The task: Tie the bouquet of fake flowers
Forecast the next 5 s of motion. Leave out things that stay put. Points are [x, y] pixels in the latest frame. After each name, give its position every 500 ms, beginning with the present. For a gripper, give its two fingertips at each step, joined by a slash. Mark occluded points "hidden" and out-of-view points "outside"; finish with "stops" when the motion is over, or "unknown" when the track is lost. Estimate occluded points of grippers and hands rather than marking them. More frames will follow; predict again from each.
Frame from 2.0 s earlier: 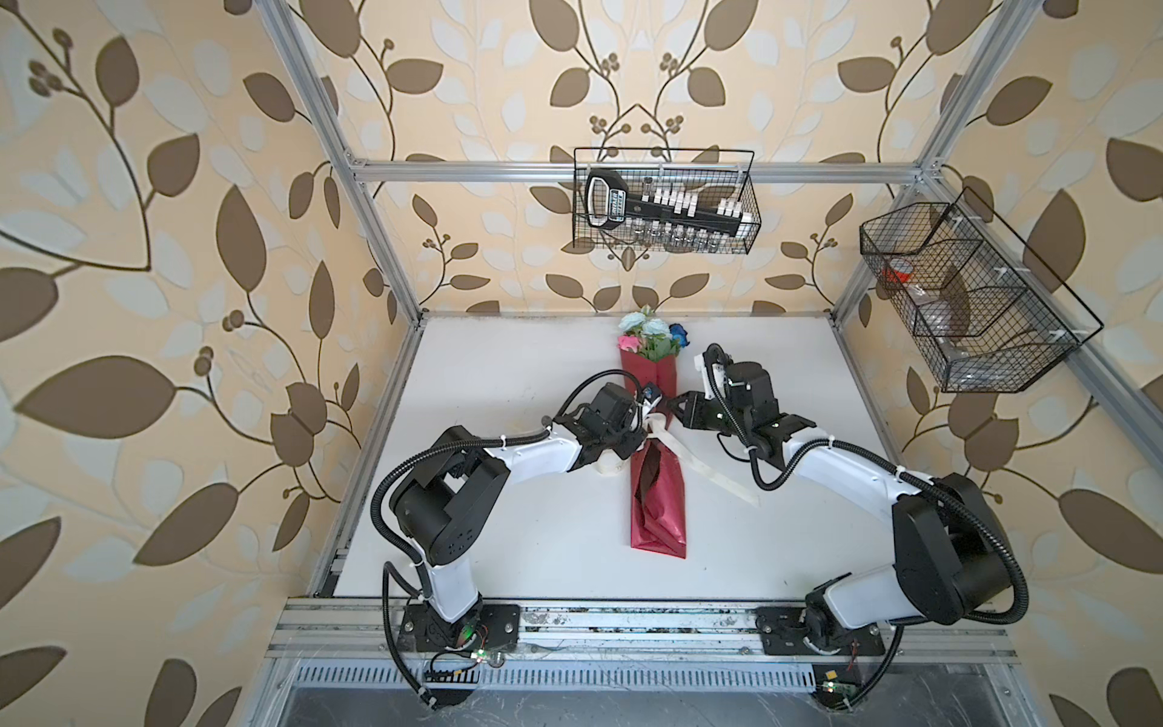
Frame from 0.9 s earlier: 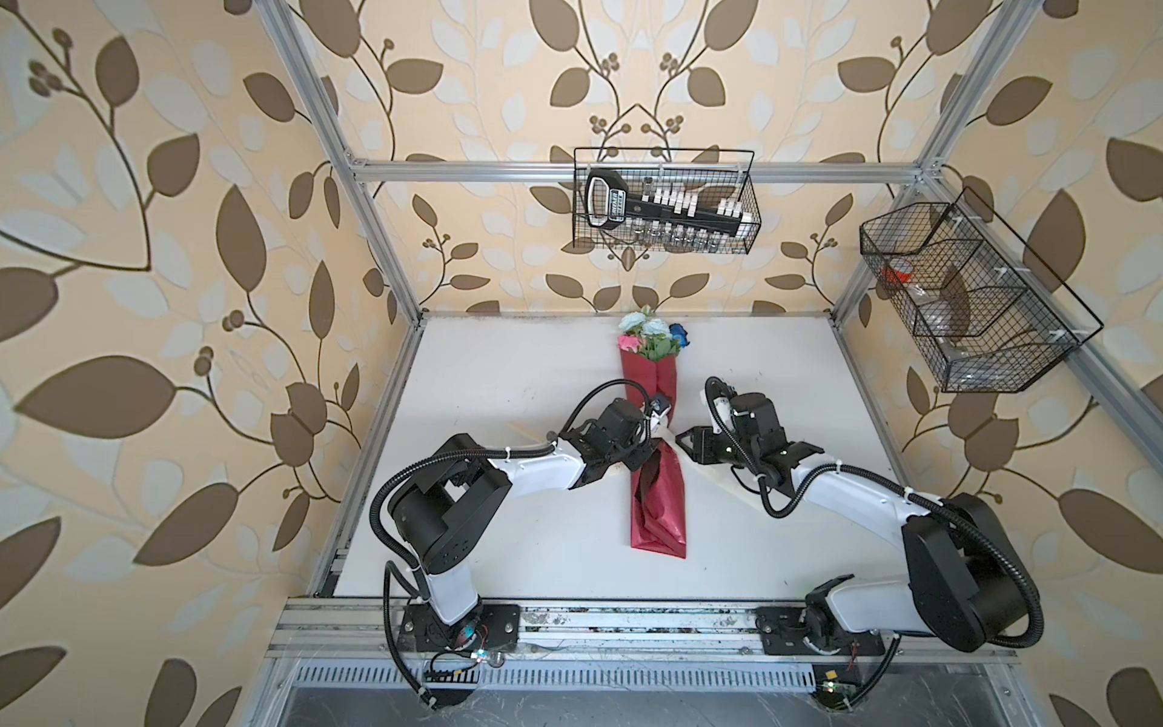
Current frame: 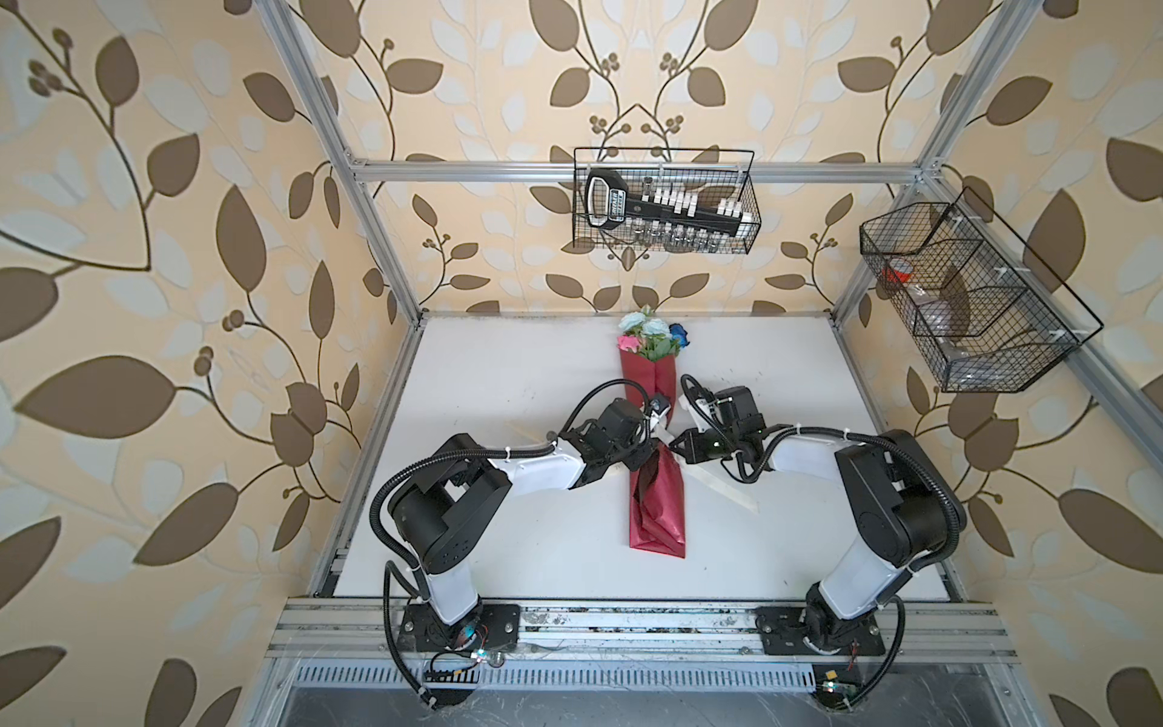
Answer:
robot's right gripper: [670, 447]/[671, 447] [663, 438]/[663, 438] [648, 434]/[648, 434] [648, 425]/[649, 425] [658, 433]/[663, 434] [661, 411]/[668, 410] [650, 423]/[657, 420] [647, 425]/[655, 421] [643, 429]/[653, 423] [648, 426]/[652, 424] [650, 414]/[651, 414]

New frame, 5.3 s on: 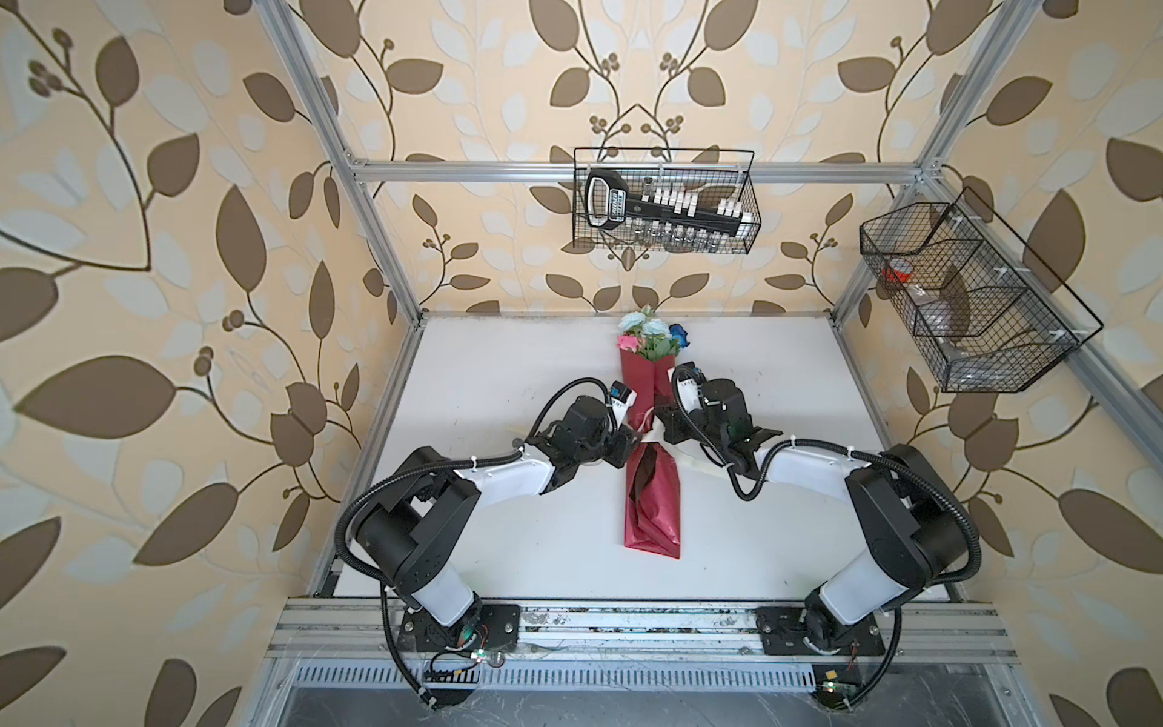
robot's left gripper: [628, 430]/[641, 438] [634, 421]/[644, 426] [640, 428]/[647, 432] [648, 430]/[649, 430] [651, 425]/[652, 425] [650, 425]/[651, 426] [650, 426]/[651, 426] [650, 426]/[651, 427] [638, 418]/[649, 425] [610, 433]/[620, 439] [623, 445]/[631, 452]
robot's right gripper: [655, 410]/[655, 410] [655, 411]/[655, 411] [657, 407]/[657, 407] [667, 419]/[668, 419] [676, 409]/[687, 410] [659, 424]/[667, 427] [648, 417]/[656, 420] [647, 414]/[652, 417] stops

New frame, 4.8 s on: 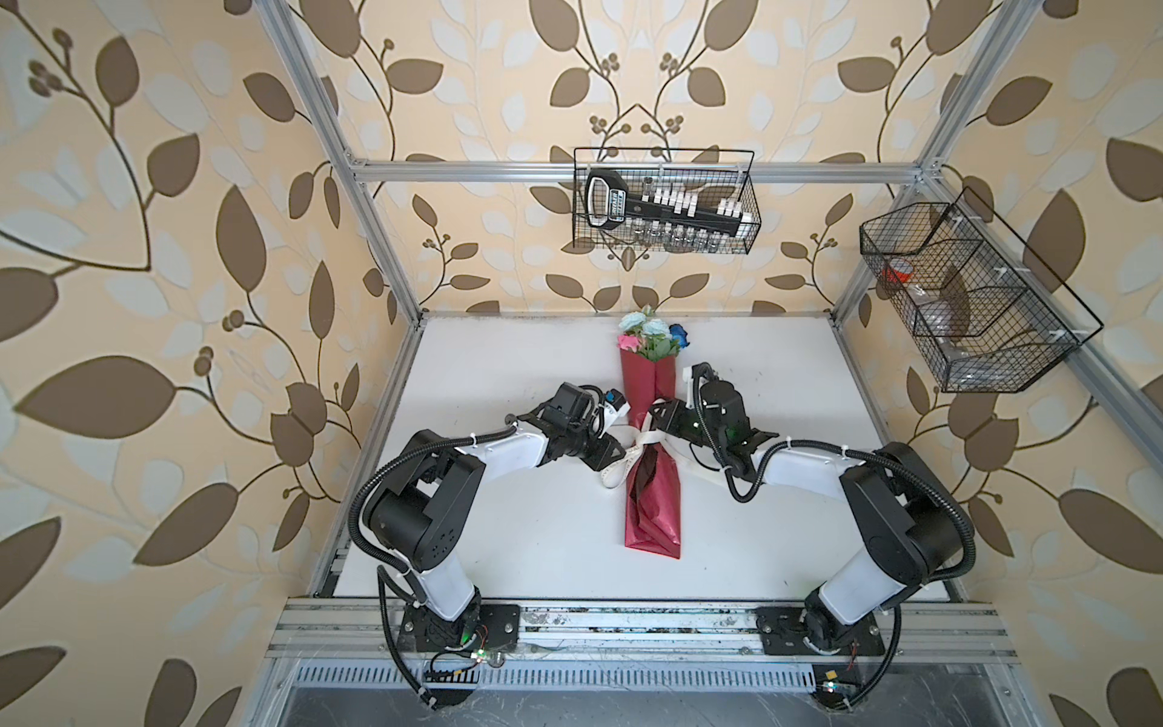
robot's left gripper: [616, 448]/[624, 455] [630, 452]/[633, 455] [626, 454]/[626, 454] [623, 451]/[623, 451] [627, 449]/[628, 450] [634, 453]/[634, 453] [629, 457]/[629, 458] [625, 455]/[625, 456] [619, 446]/[620, 447] [616, 443]/[616, 444] [629, 433]/[645, 441]
robot's right gripper: [650, 408]/[651, 409] [651, 409]/[651, 409] [653, 409]/[653, 409] [667, 406]/[667, 406] [683, 408]/[684, 408] [699, 410]/[700, 410] [707, 416]/[707, 416] [719, 426]/[719, 426] [723, 430]/[723, 430] [723, 434]/[723, 434] [705, 414]/[706, 414]

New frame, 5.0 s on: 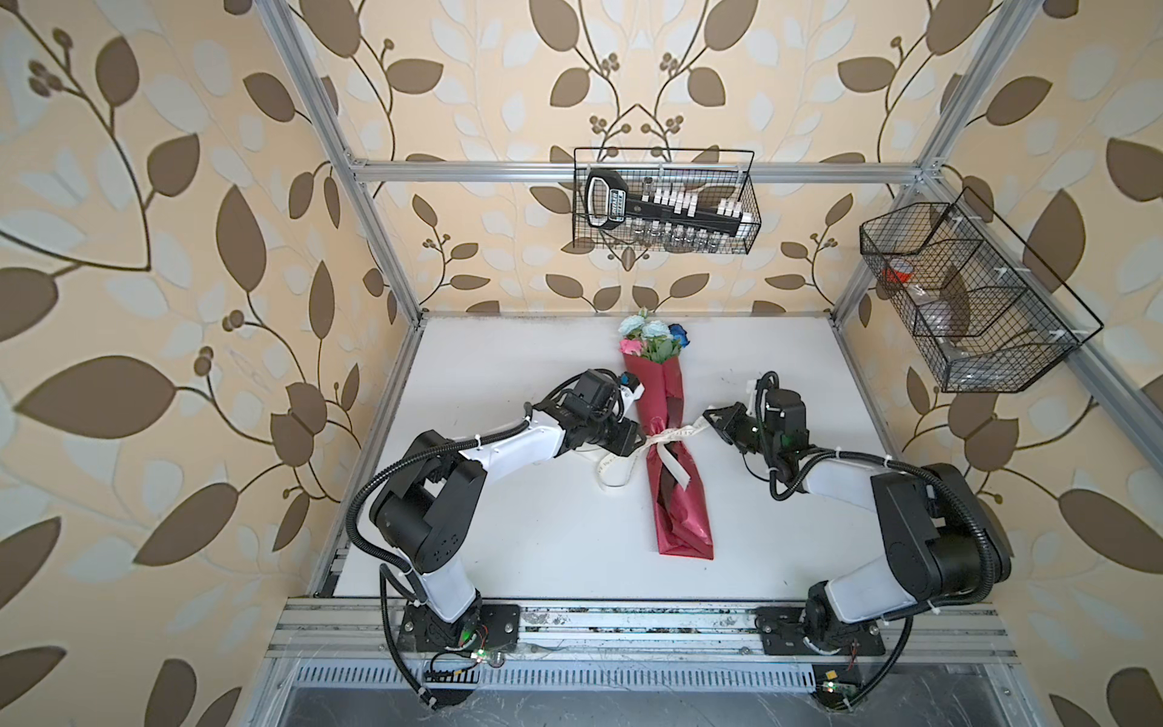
robot's left gripper: [629, 433]/[645, 441] [660, 453]/[678, 461] [653, 451]/[678, 460] [659, 451]/[673, 456] [660, 452]/[666, 454] [653, 452]/[662, 455] [656, 457]/[657, 457] [659, 458]/[660, 458] [653, 483]/[656, 483] [626, 458]/[647, 465] [555, 438]/[585, 445]
robot's right gripper: [705, 414]/[706, 414] [692, 405]/[692, 406] [688, 402]/[688, 402] stops

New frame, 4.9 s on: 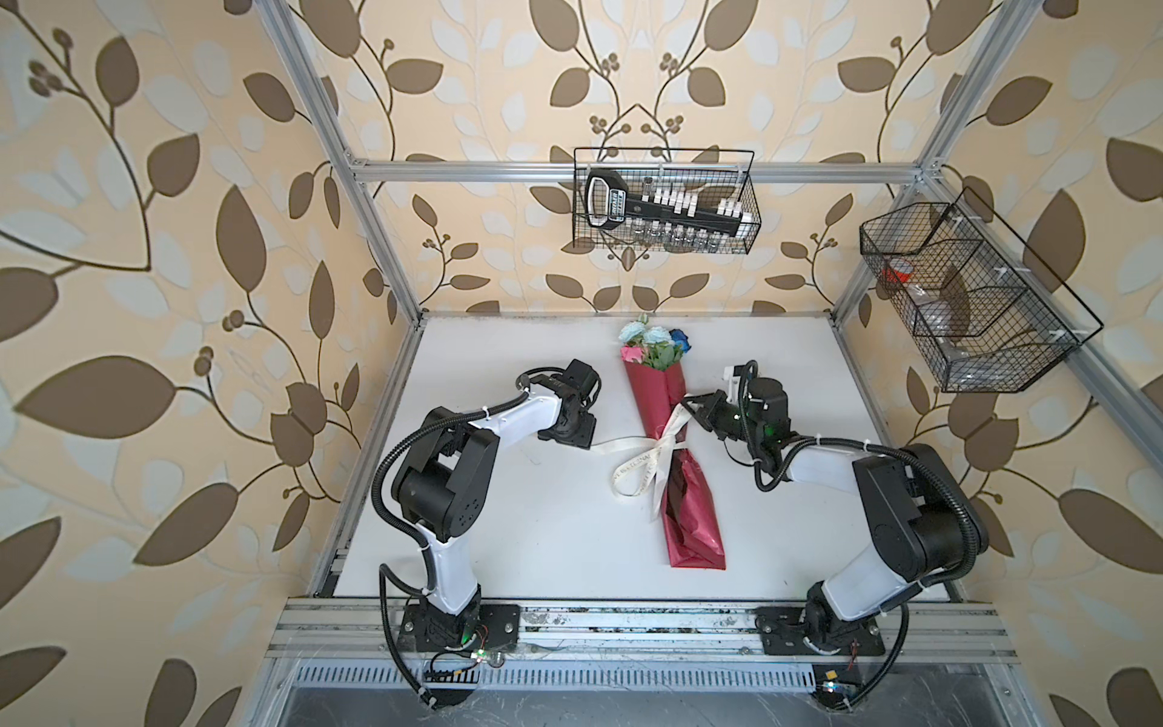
robot's left gripper: [559, 434]/[586, 440] [547, 455]/[587, 445] [563, 446]/[578, 438] [554, 434]/[555, 434] [533, 437]/[533, 436] [582, 432]/[605, 432] [631, 451]/[645, 463] [635, 459]/[643, 467] [639, 462]/[640, 462] [633, 460]/[634, 460] [629, 462]/[629, 462]
robot's right gripper: [682, 401]/[682, 401] [681, 404]/[681, 405] [680, 406]/[680, 406] [680, 406]/[680, 406] [686, 409]/[686, 409] [687, 411]/[687, 411] [687, 411]/[687, 412] [687, 412]/[687, 412] [688, 414]/[688, 414] [706, 421]/[706, 421] [718, 427]/[718, 427]

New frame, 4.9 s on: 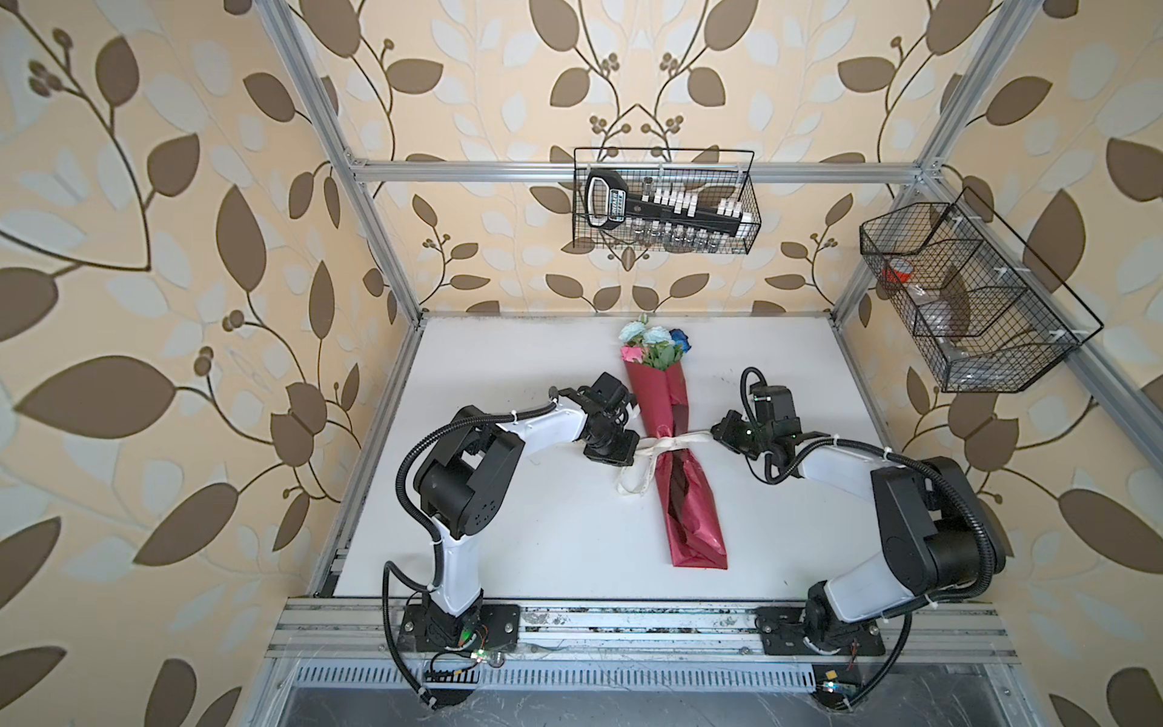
robot's left gripper: [631, 462]/[631, 462] [623, 463]/[623, 463] [617, 459]/[618, 459] [614, 458]/[614, 458] [599, 427]/[640, 428] [623, 436]/[640, 439] [628, 467]/[639, 471] [630, 464]/[640, 469] [632, 465]/[633, 466] [654, 460]/[654, 461] [669, 481]/[670, 481]
robot's right gripper: [713, 429]/[713, 430] [722, 434]/[723, 434] [721, 435]/[722, 435] [714, 434]/[715, 434] [696, 397]/[714, 405] [711, 398]/[730, 406] [727, 403]/[746, 413] [728, 405]/[748, 415] [727, 405]/[746, 415] [723, 416]/[741, 425] [698, 422]/[711, 430]

